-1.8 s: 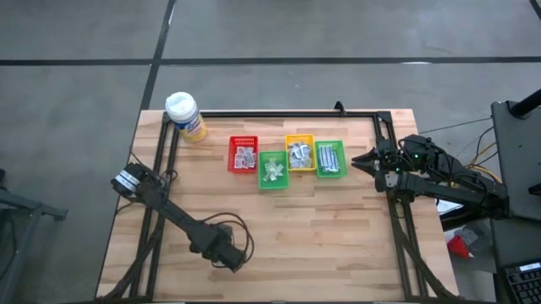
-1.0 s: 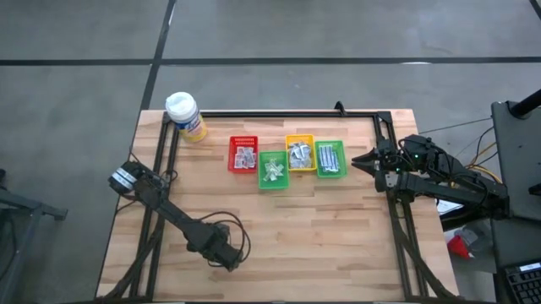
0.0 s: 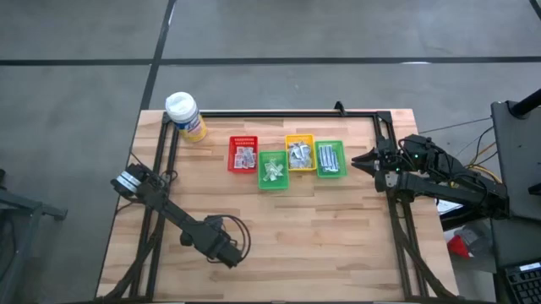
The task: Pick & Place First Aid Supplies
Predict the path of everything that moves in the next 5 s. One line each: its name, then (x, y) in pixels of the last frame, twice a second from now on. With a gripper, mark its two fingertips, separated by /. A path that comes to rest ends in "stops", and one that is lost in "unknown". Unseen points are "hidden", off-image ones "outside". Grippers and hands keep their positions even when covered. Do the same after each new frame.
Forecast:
small silver packet: hidden hidden hidden hidden hidden hidden hidden (235, 198) (244, 155) (245, 147) (241, 143)
robot's left gripper: (211, 246)/(211, 246) (213, 247)/(213, 247) (207, 245)/(213, 247) (210, 247)/(216, 249) (213, 249)/(214, 249) (214, 248)/(214, 248) (219, 225)/(219, 225) (230, 190)/(230, 190) (231, 149)/(231, 149) (233, 125)/(233, 125) (235, 123)/(235, 123)

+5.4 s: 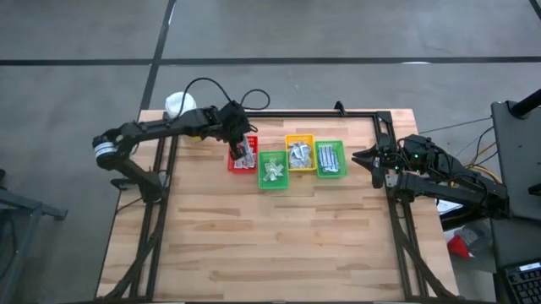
robot's left gripper: (243, 135)/(243, 135) (245, 147)/(245, 147) (244, 150)/(244, 150) (246, 145)/(247, 149) (237, 141)/(238, 146) (229, 148)/(231, 153) (230, 150)/(233, 156) (218, 158)/(219, 164) (200, 155)/(200, 162) (188, 156)/(187, 163) (204, 166)/(204, 172)

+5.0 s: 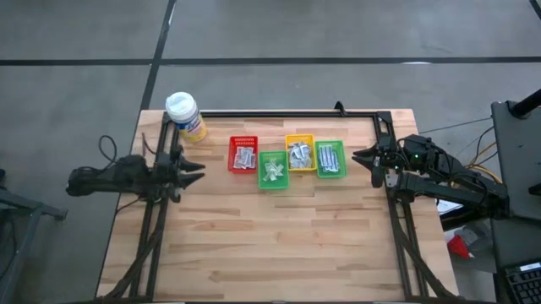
robot's right gripper: (351, 158)/(352, 154) (352, 153)/(352, 150) (352, 153)/(352, 150) (344, 163)/(345, 160) stops

